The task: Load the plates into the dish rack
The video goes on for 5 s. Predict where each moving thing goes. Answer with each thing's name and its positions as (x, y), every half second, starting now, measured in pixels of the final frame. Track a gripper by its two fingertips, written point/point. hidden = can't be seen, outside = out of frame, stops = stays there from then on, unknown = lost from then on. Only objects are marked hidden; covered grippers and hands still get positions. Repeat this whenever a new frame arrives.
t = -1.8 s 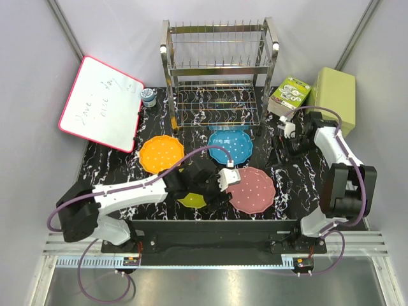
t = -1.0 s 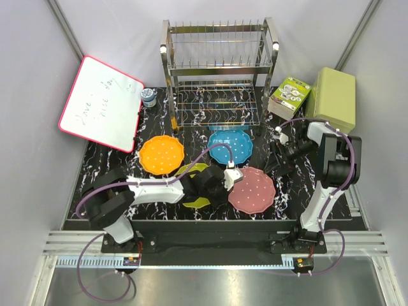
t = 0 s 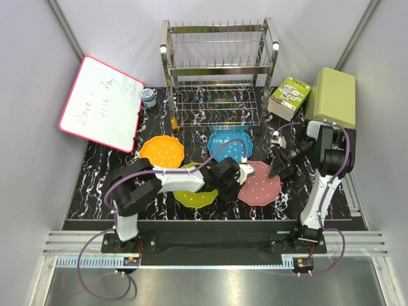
pink dotted plate: (258, 184) (254, 183) (251, 182) (251, 182) (254, 182) (258, 182) (261, 177) (276, 123) (262, 63) (250, 13) hidden
robot's left gripper: (236, 199)/(236, 199) (222, 182)/(229, 188) (222, 173)/(231, 180) (222, 178)/(232, 182) (231, 181)/(232, 181) (237, 179)/(238, 179) (229, 167)/(237, 170) (174, 98)/(195, 109) (158, 119)/(178, 129) (151, 119)/(172, 127) (142, 125)/(164, 131)
robot's right gripper: (269, 177)/(275, 180) (266, 176)/(273, 180) (265, 176)/(271, 181) (265, 175)/(271, 180) (265, 175)/(272, 181) (267, 176)/(270, 178) (270, 175)/(272, 175) (290, 121)/(292, 118) (281, 64)/(285, 61) (267, 14)/(273, 13) (265, 1)/(271, 1)

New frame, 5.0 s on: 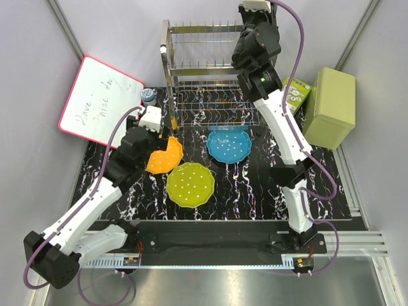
robot's left gripper: (140, 126)/(163, 131) (136, 130)/(159, 133) (139, 135)/(162, 138) (142, 136)/(164, 139) (143, 136)/(165, 139) (145, 138)/(166, 141) (145, 139)/(167, 143) (147, 140)/(169, 144) (152, 147)/(172, 159) (151, 182)/(171, 178) (161, 193)/(176, 187)
robot's right gripper: (268, 2)/(274, 3) (270, 18)/(276, 17) (272, 26)/(278, 25) (269, 29)/(274, 28) (263, 35)/(268, 35) (266, 34)/(270, 33) (263, 34)/(271, 33) (263, 32)/(276, 30) (293, 43)/(328, 38) (236, 154)/(254, 151) (226, 179)/(239, 186)

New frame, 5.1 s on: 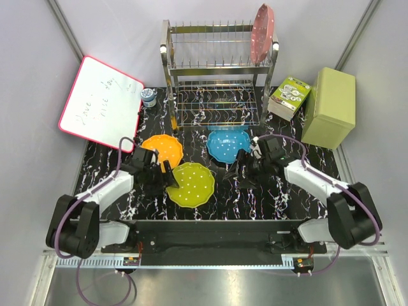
green dotted plate: (190, 185) (202, 182) (208, 180) (214, 179) (216, 180) (223, 167) (221, 102) (224, 34) hidden hidden hidden
robot's left gripper: (163, 192)/(178, 186) (179, 187)/(192, 184) (187, 187)/(194, 186) (194, 184)/(194, 184) (194, 187)/(196, 187) (173, 159)/(185, 162) (143, 140)/(162, 147) (134, 139)/(154, 143) (136, 148)/(155, 150) (139, 153)/(157, 154) (141, 154)/(159, 156)
robot's right gripper: (225, 178)/(237, 186) (226, 183)/(237, 193) (222, 173)/(230, 183) (224, 173)/(231, 181) (225, 179)/(228, 181) (232, 166)/(236, 166) (230, 96)/(234, 94) (235, 13)/(241, 11) outside outside (260, 8)/(266, 7)

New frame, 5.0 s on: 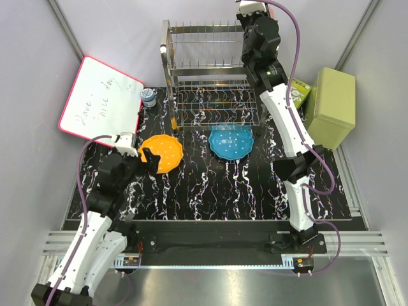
robot's left gripper: (141, 154)/(159, 156) (142, 156)/(160, 158) (142, 156)/(160, 158) (143, 156)/(161, 158) (143, 156)/(161, 158) (145, 158)/(162, 160) (137, 146)/(159, 149) (133, 152)/(156, 158) (157, 156)/(157, 156) (177, 165)/(177, 165) (183, 170)/(187, 175)
robot's right gripper: (260, 8)/(266, 6) (256, 15)/(261, 13) (249, 24)/(254, 23) (252, 23)/(257, 22) (253, 21)/(260, 21) (247, 25)/(258, 23) outside (235, 87)/(260, 72) (222, 162)/(239, 152) (230, 166)/(248, 159) (237, 167)/(255, 163)

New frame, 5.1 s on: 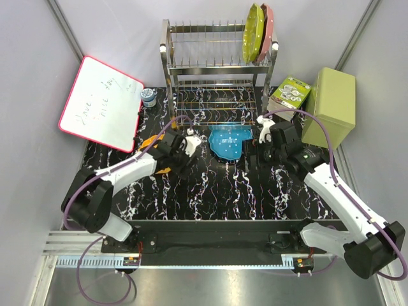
orange dotted plate: (161, 154) (161, 154) (174, 167) (199, 189) (203, 193) (204, 192) (206, 191) (210, 187) (210, 185) (209, 185) (208, 181)
robot's left gripper: (178, 162)/(189, 173) (176, 164)/(182, 170) (192, 177)/(196, 182) (215, 209)/(218, 217) (182, 161)/(194, 164) (174, 193)/(184, 188) (184, 192)/(186, 191) (189, 191)/(190, 190) (189, 192)/(190, 191) (189, 192)/(190, 191) (187, 189)/(195, 185)
robot's right gripper: (237, 166)/(256, 163) (239, 164)/(258, 161) (241, 171)/(259, 168) (243, 173)/(262, 173) (238, 179)/(253, 183) (227, 183)/(239, 190) (216, 183)/(226, 191) (212, 184)/(221, 191) (222, 179)/(230, 186) (221, 181)/(227, 185) (221, 179)/(224, 181)

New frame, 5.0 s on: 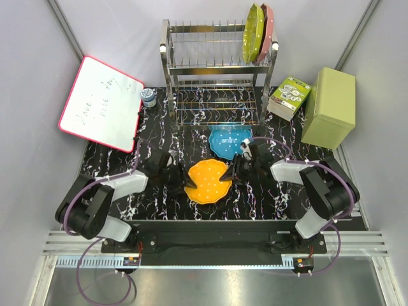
orange dotted plate: (208, 182) (207, 138) (207, 49) (209, 12) (240, 10) hidden (248, 27) (245, 31) stops
robot's left gripper: (187, 190)/(195, 186) (130, 128)/(150, 128) (117, 136)/(139, 135) (119, 147)/(142, 144) (120, 150)/(143, 147) (123, 153)/(145, 149) (124, 155)/(146, 152) (124, 154)/(146, 151) (126, 155)/(148, 152) (136, 154)/(157, 154) (176, 150)/(193, 158)
robot's right gripper: (221, 180)/(224, 182) (221, 139)/(225, 138) (227, 34)/(232, 32) (219, 0)/outside outside outside (251, 8)/(256, 6) (246, 15)/(250, 13) (244, 10)/(257, 7) outside (271, 55)/(302, 46)

